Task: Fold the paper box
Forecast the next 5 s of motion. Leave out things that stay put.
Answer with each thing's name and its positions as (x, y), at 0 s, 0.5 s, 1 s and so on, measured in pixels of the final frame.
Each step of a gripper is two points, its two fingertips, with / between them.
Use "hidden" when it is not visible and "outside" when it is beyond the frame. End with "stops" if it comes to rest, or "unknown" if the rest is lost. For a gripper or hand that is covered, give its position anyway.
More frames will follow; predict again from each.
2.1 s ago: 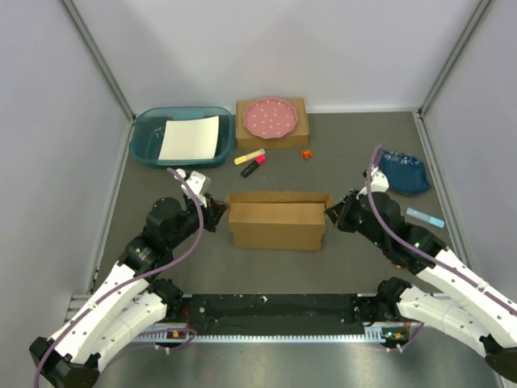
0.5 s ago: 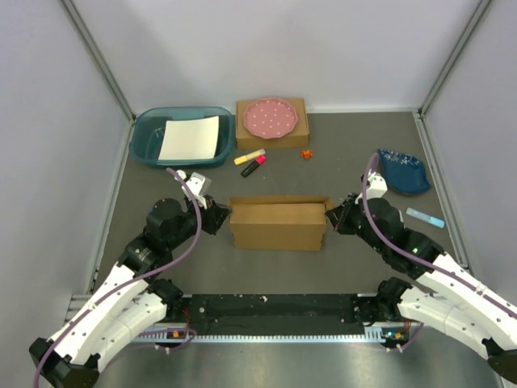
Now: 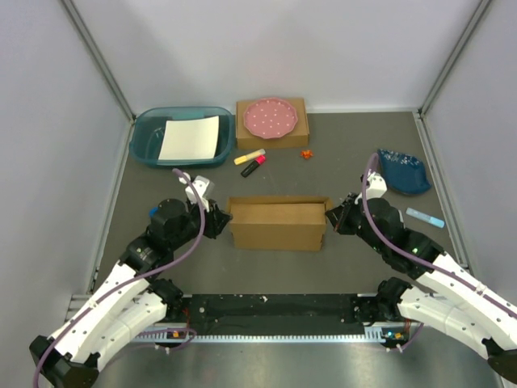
robot's left gripper: (227, 214)/(231, 215) (226, 213)/(229, 214) (227, 213)/(227, 213) (230, 213)/(230, 213) (229, 213)/(229, 213) (220, 206)/(228, 208) (222, 201)/(228, 203) (227, 204)/(229, 204) (225, 206)/(230, 208) stops

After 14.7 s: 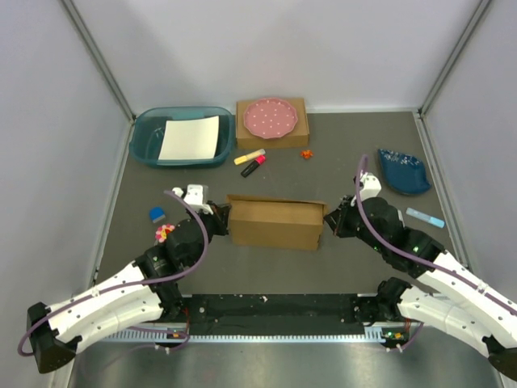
robot's left gripper: (230, 206)/(230, 206) (225, 209)/(228, 210) (217, 210)/(227, 211) (218, 207)/(224, 208) (225, 209)/(225, 209) (227, 209)/(227, 209) (226, 213)/(226, 213) (227, 212)/(227, 212) (227, 211)/(227, 211) (227, 210)/(227, 210) (220, 211)/(231, 213)

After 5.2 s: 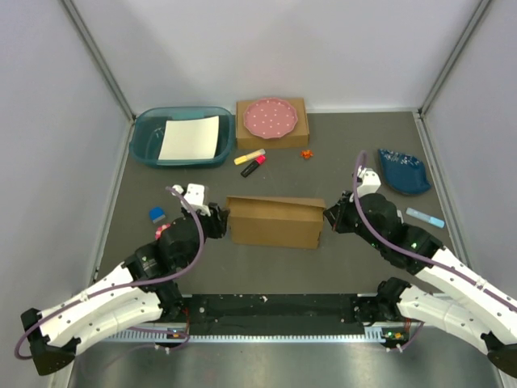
robot's left gripper: (216, 207)/(227, 209) (218, 201)/(226, 203) (225, 195)/(226, 195) (227, 196)/(227, 196) (228, 202)/(228, 202) (229, 205)/(229, 205) (230, 205)/(230, 205) (230, 206)/(230, 206) (227, 207)/(229, 207) (210, 217)/(221, 217) (203, 194)/(208, 194)
robot's right gripper: (325, 212)/(325, 212) (325, 212)/(325, 212) (325, 212)/(325, 212) (325, 212)/(325, 212) (325, 215)/(325, 215) (325, 215)/(325, 215) (332, 211)/(338, 211) (325, 206)/(325, 206) stops

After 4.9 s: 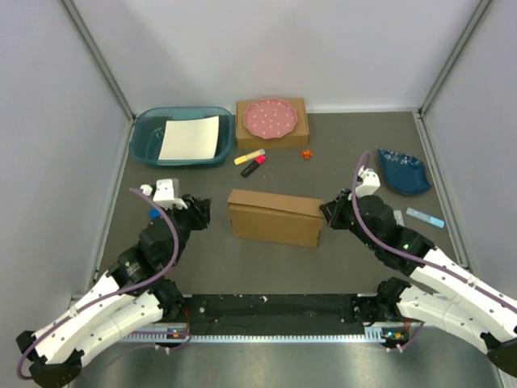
brown paper box: (275, 218) (277, 219) (278, 219) (277, 219) (276, 220) (275, 221) (278, 227) (281, 238) (288, 257) stops
robot's left gripper: (201, 199)/(209, 198) (229, 186)/(229, 186) (232, 196)/(232, 196) (232, 197)/(232, 197) (229, 200)/(229, 200) (223, 198)/(226, 197) (228, 205)/(228, 205) (215, 222)/(223, 222) (215, 221)/(225, 220) (217, 222)/(226, 222) (221, 228)/(230, 228)
robot's right gripper: (321, 207)/(321, 207) (321, 208)/(321, 208) (322, 210)/(322, 210) (321, 212)/(321, 212) (320, 213)/(320, 213) (320, 213)/(320, 213) (320, 216)/(320, 216) (324, 225)/(333, 225) (326, 226)/(335, 226) (332, 228)/(345, 228) (341, 216)/(355, 216)

